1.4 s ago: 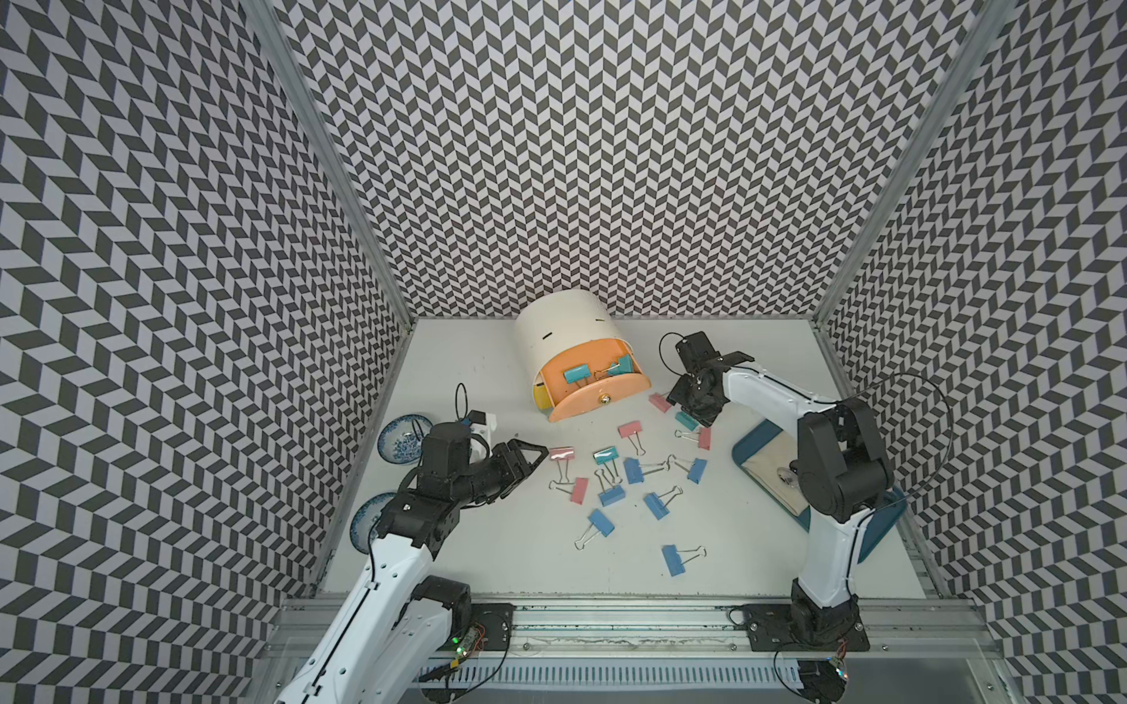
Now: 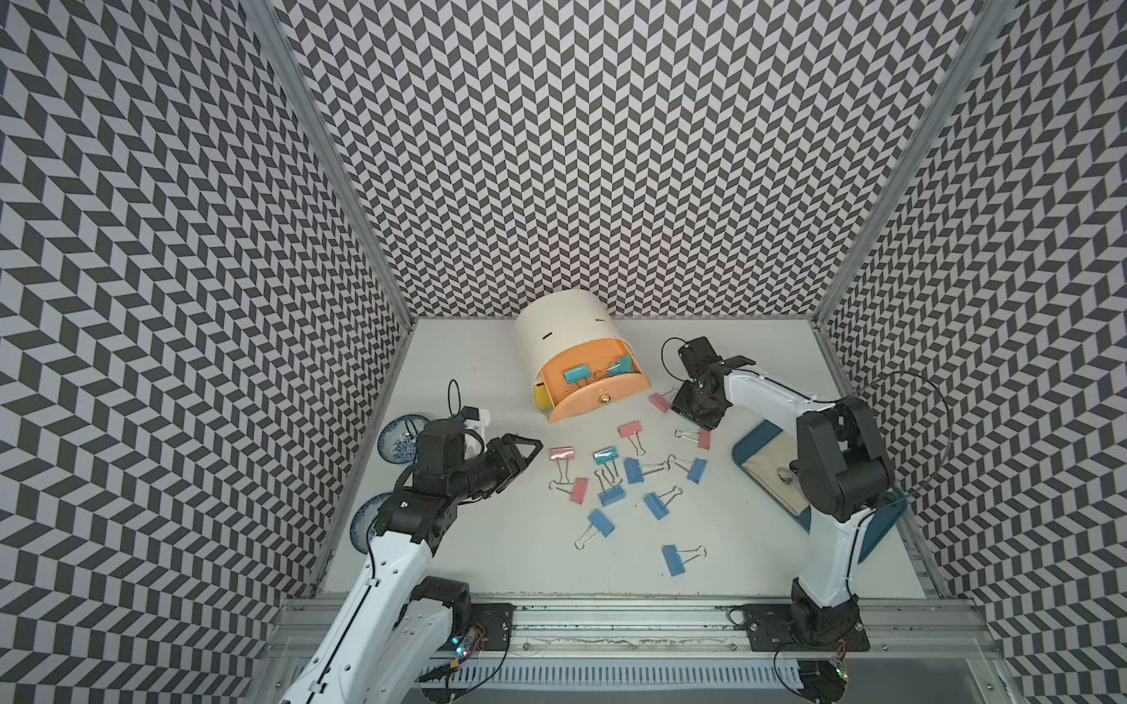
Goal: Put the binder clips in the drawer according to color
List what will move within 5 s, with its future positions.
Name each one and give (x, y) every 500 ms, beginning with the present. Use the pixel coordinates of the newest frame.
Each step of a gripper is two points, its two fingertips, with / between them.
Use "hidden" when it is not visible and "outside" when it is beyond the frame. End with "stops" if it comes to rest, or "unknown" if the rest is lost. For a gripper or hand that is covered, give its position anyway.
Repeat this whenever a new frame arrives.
robot's left gripper: (526, 458)/(540, 444) (524, 429)/(538, 415) (525, 404)/(540, 391) (529, 397)/(543, 383) (518, 394)/(532, 379) (517, 396)/(531, 381) (516, 399)/(529, 385) (509, 424)/(524, 410) (505, 468)/(521, 454) (504, 487)/(520, 472) (503, 492)/(520, 478)
robot's right gripper: (680, 410)/(699, 421) (692, 367)/(713, 377) (653, 330)/(677, 335) (574, 349)/(597, 347) (566, 356)/(589, 352) (567, 355)/(595, 349) (580, 345)/(608, 340) (635, 373)/(663, 370) (644, 460)/(664, 458) (608, 481)/(627, 479) (603, 484)/(622, 482)

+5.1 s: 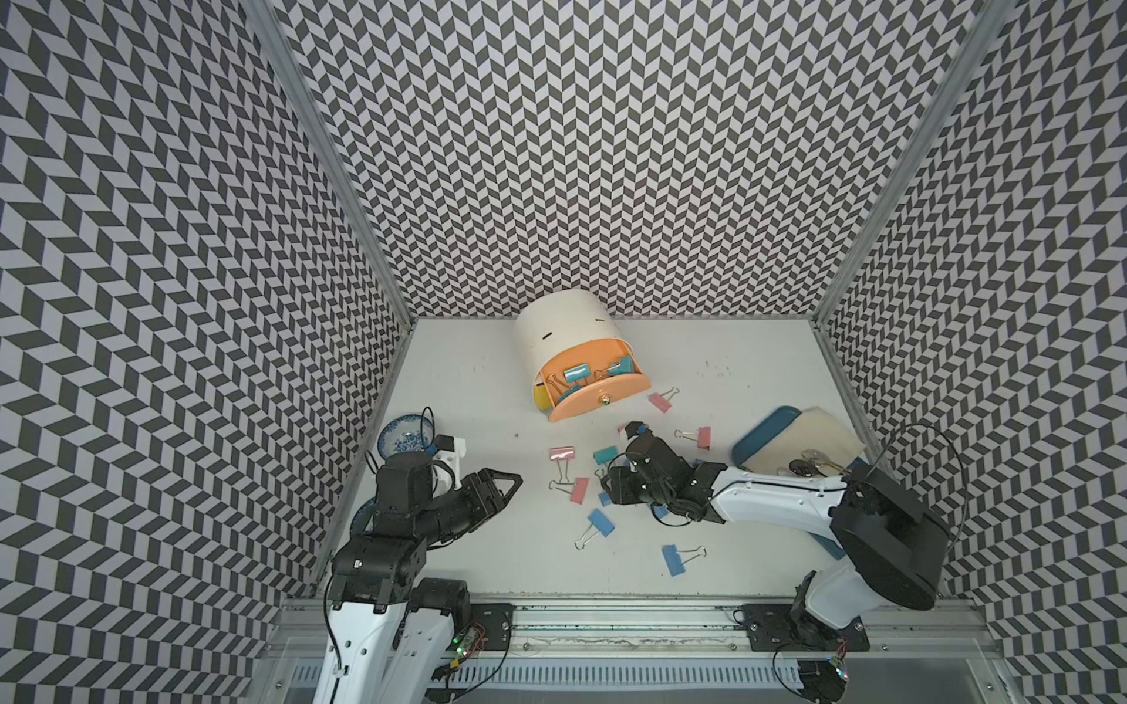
teal binder clip: (606, 459) (606, 459) (610, 463) (622, 474) (644, 497) hidden hidden hidden hidden hidden hidden
blue binder clip: (609, 491) (609, 491) (609, 494) (614, 503) (625, 519) stops
robot's right gripper: (602, 483)/(621, 482) (594, 477)/(613, 476) (597, 483)/(616, 481) (616, 493)/(635, 492) (635, 524)/(654, 523) (635, 502)/(659, 500) (641, 493)/(667, 487) (631, 499)/(657, 493) (638, 501)/(665, 494) (637, 501)/(665, 492) (631, 497)/(659, 487)

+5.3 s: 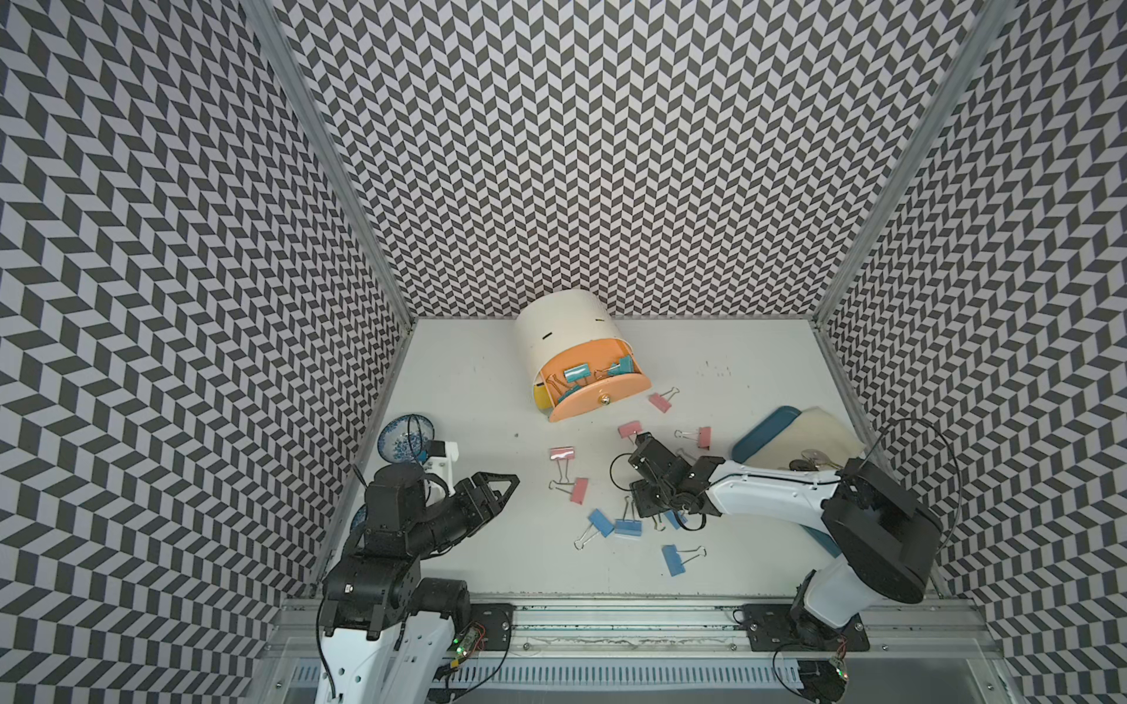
teal binder clip: hidden hidden hidden hidden (602, 343) hidden hidden (586, 373) stops
robot's left gripper: (501, 493)/(517, 479) (502, 487)/(519, 472) (506, 444)/(521, 429) (517, 408)/(531, 394) (532, 385)/(545, 371) (531, 383)/(544, 370) (531, 384)/(545, 370) (528, 387)/(543, 373) (527, 414)/(543, 403) (533, 460)/(548, 449) (544, 468)/(557, 455)
robot's right gripper: (635, 498)/(660, 489) (632, 480)/(653, 474) (649, 426)/(672, 423) (630, 354)/(654, 353) (590, 335)/(613, 334) (579, 332)/(601, 333) (578, 328)/(605, 328) (596, 325)/(619, 325) (628, 372)/(647, 371) (629, 410)/(644, 409) (617, 414)/(632, 414)

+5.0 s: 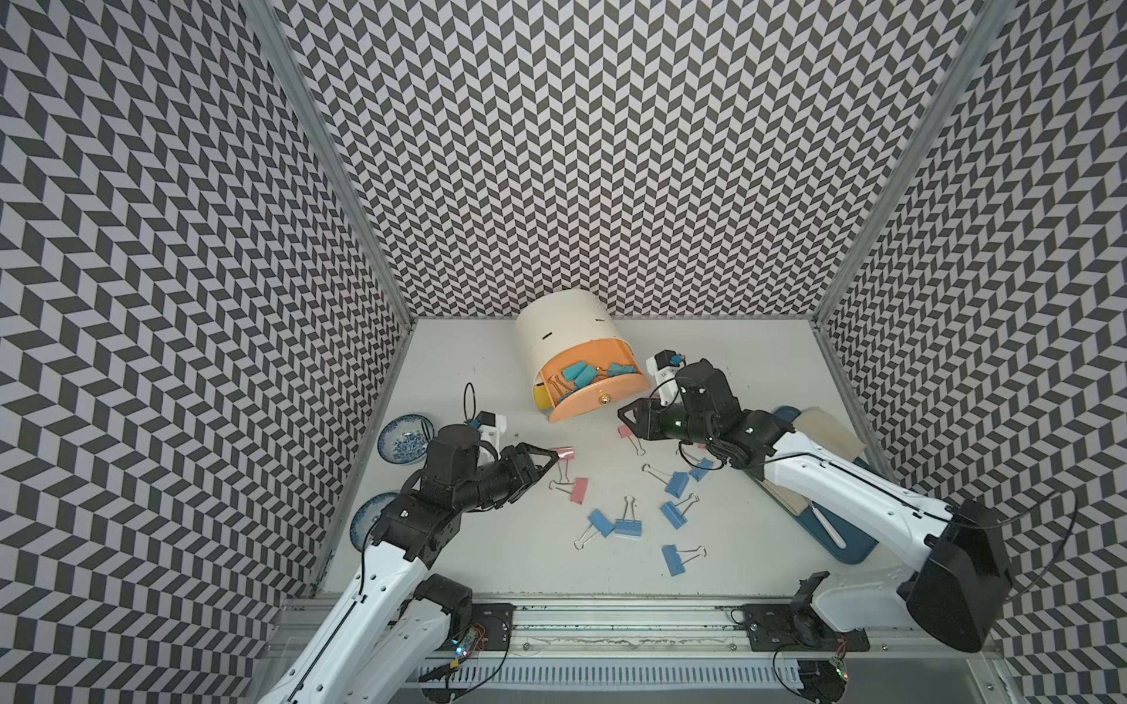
orange drawer: (593, 385) (593, 384) (593, 382) (588, 378) (586, 373) (584, 369) stops
robot's right gripper: (617, 414)/(632, 414) (608, 409)/(623, 409) (594, 398)/(610, 398) (588, 385)/(604, 386) (585, 380)/(601, 380) (579, 374)/(595, 376) (578, 369)/(592, 372) (575, 367)/(589, 371) (572, 367)/(588, 373) (593, 391)/(610, 397) (590, 384)/(604, 391)

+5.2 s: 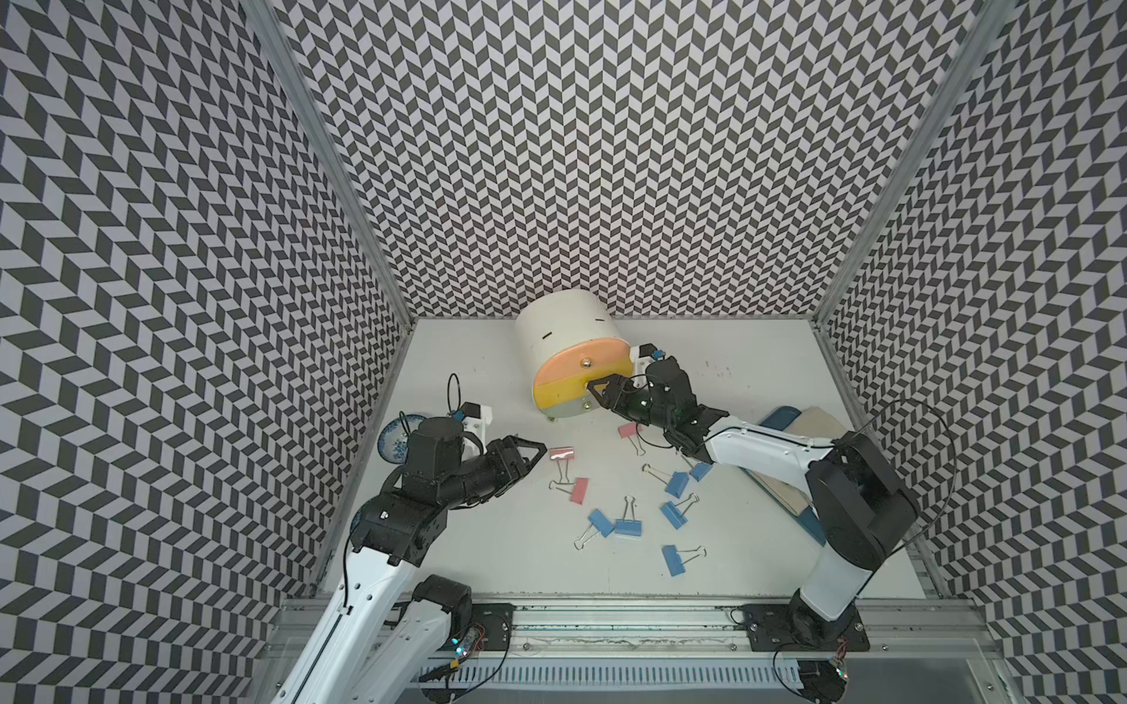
robot's right gripper: (588, 385)/(601, 392) (585, 387)/(597, 395) (582, 384)/(592, 392) (582, 382)/(590, 389) (583, 382)/(589, 387) (587, 387)/(592, 391) (593, 404)/(598, 408) (600, 418)/(605, 422) (601, 423)/(606, 427) (601, 426)/(616, 435) (619, 431)/(638, 437)

